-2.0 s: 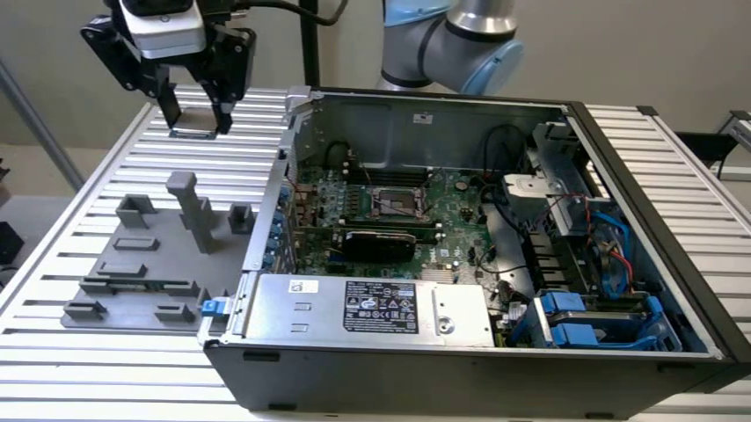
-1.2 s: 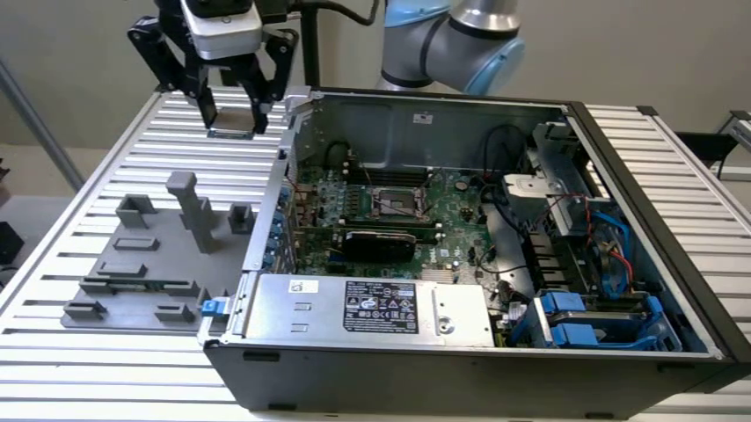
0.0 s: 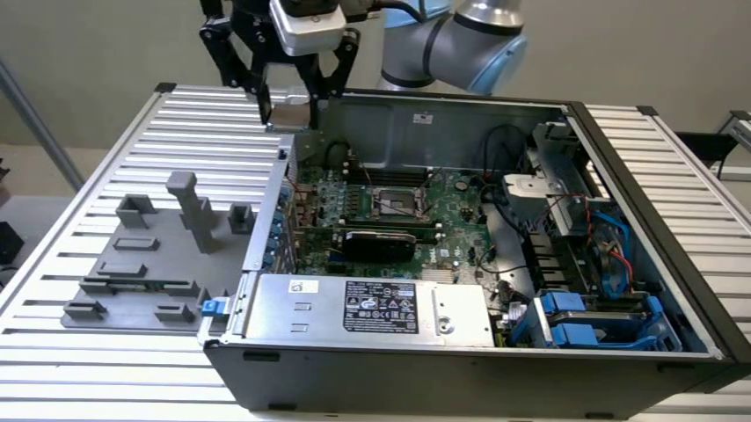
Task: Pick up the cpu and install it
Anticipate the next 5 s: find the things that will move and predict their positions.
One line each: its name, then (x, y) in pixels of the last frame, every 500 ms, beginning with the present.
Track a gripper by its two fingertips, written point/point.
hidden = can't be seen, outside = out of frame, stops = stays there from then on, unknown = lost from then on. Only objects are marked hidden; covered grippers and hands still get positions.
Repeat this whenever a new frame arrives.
square silver CPU chip: (290, 120) (310, 117) (329, 115) (347, 114) (365, 114) (382, 115) (391, 116) (399, 118) (407, 120) (413, 122) (413, 122)
gripper: (313, 127)/(271, 123) (332, 124)/(291, 121) (350, 122)/(311, 119) (366, 121)/(328, 118) (382, 121)/(346, 118) (399, 121)/(364, 118) (415, 122)/(381, 120) (428, 126)/(394, 123) stops

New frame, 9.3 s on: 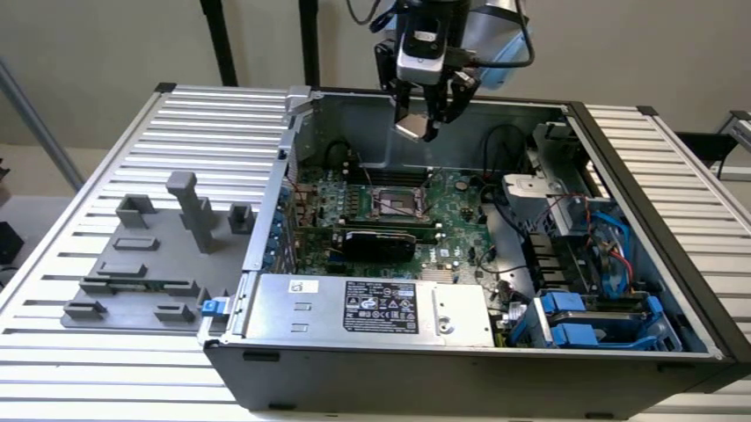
square silver CPU chip: (413, 127) (413, 128) (413, 129) (413, 130) (413, 132) (413, 135) (413, 137) (413, 140) (414, 143) (413, 147) (408, 152)
gripper: (429, 139)/(402, 124) (428, 141)/(403, 125) (427, 143)/(405, 126) (426, 145)/(406, 127) (425, 147)/(407, 128) (423, 149)/(409, 130) (422, 151)/(410, 131) (421, 154)/(411, 134) (419, 157)/(413, 136) (417, 161)/(413, 141) (413, 166)/(412, 146)

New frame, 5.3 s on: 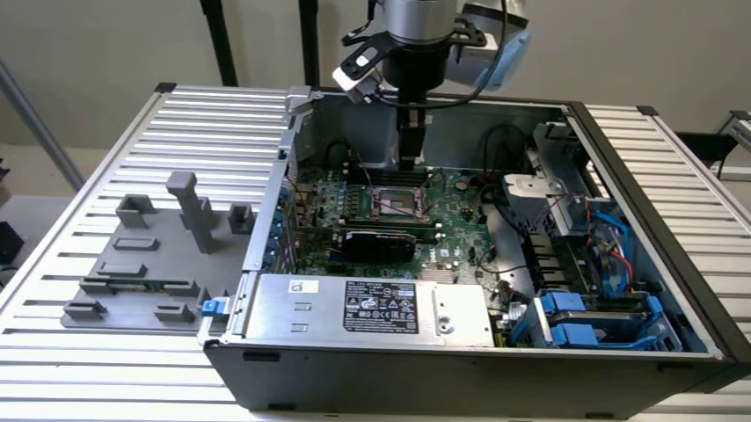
square silver CPU chip: (405, 156) (403, 160) (402, 164) (402, 168) (401, 172) (400, 176) (399, 180) (399, 185) (398, 189) (398, 193) (398, 197)
gripper: (406, 169)/(405, 149) (405, 174)/(404, 153) (404, 178)/(403, 158) (403, 182)/(403, 162) (402, 186)/(402, 165) (402, 189)/(401, 168) (401, 193)/(400, 173) (400, 197)/(400, 177) (400, 202)/(400, 182) (400, 207)/(400, 187) (399, 211)/(399, 191)

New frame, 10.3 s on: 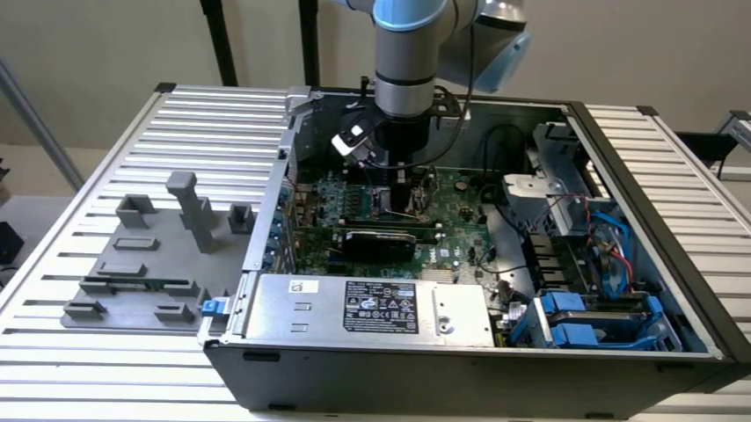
gripper: (397, 215)/(396, 193) (398, 212)/(397, 189) (398, 206)/(398, 184) (398, 202)/(398, 185) (398, 198)/(398, 190) (398, 194)/(398, 194) (398, 194)/(398, 194) (398, 194)/(398, 194) (398, 194)/(398, 194) (402, 188)/(402, 187) (410, 178)/(410, 178)

